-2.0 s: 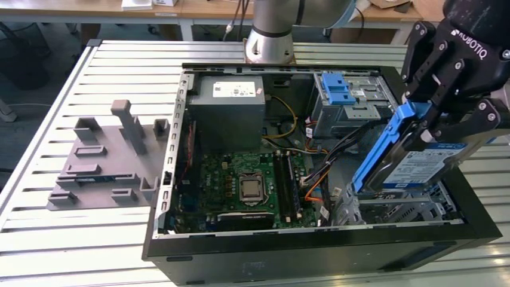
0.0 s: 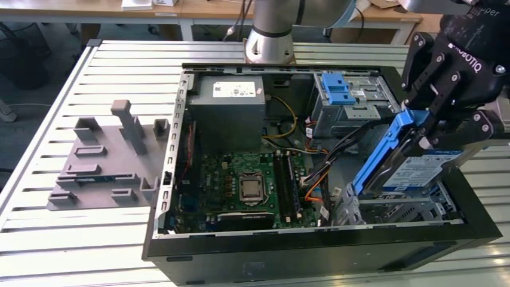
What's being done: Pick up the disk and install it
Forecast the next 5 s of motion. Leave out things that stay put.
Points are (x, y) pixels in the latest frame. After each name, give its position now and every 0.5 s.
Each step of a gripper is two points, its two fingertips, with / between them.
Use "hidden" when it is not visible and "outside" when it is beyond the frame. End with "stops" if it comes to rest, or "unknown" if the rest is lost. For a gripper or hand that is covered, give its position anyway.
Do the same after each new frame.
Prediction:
hard disk in blue caddy: (421, 155) (419, 159) (416, 162) (414, 165) (412, 168) (411, 168) (411, 169) (410, 170) (408, 172) (405, 175) (403, 178)
gripper: (401, 132)/(410, 151) (398, 136)/(407, 155) (396, 140)/(404, 159) (393, 143)/(402, 162) (392, 145)/(400, 164) (391, 146)/(399, 165) (391, 147)/(399, 165) (390, 147)/(398, 166) (388, 150)/(396, 168) (386, 154)/(393, 172) (384, 156)/(391, 174)

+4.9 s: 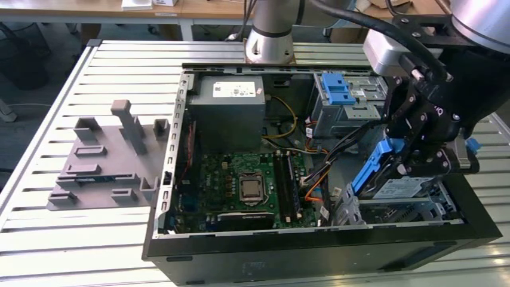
hard disk in blue caddy: (403, 178) (401, 180) (400, 181) (400, 182) (399, 183) (398, 184) (396, 185) (395, 187) stops
gripper: (384, 156)/(391, 174) (383, 158)/(390, 176) (382, 159)/(389, 177) (382, 160)/(389, 177) (381, 161)/(387, 179) (379, 163)/(386, 180) (378, 164)/(385, 182) (377, 166)/(384, 183) stops

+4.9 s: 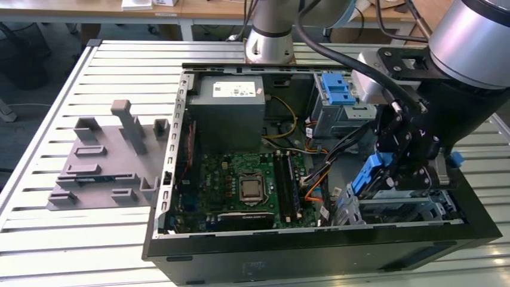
hard disk in blue caddy: (393, 190) (392, 190) (392, 191) (391, 192) (390, 192) (390, 193) (389, 195) (383, 201) (375, 210) stops
gripper: (376, 168)/(382, 185) (375, 169)/(381, 186) (374, 170)/(381, 187) (374, 170)/(380, 188) (374, 171)/(380, 188) (373, 172)/(379, 189) (372, 173)/(378, 190) (372, 173)/(378, 190) (371, 171)/(379, 193) (372, 173)/(378, 191) (373, 179)/(376, 186)

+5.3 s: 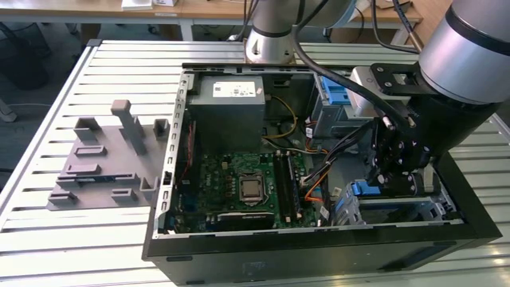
gripper: (374, 182)/(375, 182) (374, 182)/(374, 182) (374, 182)/(374, 182) (374, 182)/(374, 182) (380, 182)/(380, 182) (390, 181)/(391, 182) (392, 180)/(392, 180) (394, 177)/(395, 177) (397, 175)/(397, 176) stops

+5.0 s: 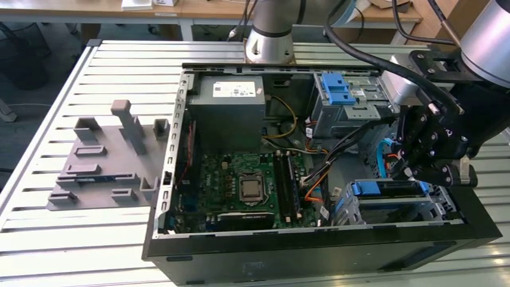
gripper: (399, 175)/(399, 176) (400, 175)/(400, 176) (407, 175)/(407, 175) (407, 175)/(408, 175) (407, 174)/(407, 175) (408, 173)/(408, 174) (409, 172)/(409, 172) (412, 171)/(412, 171) (412, 167)/(413, 168) stops

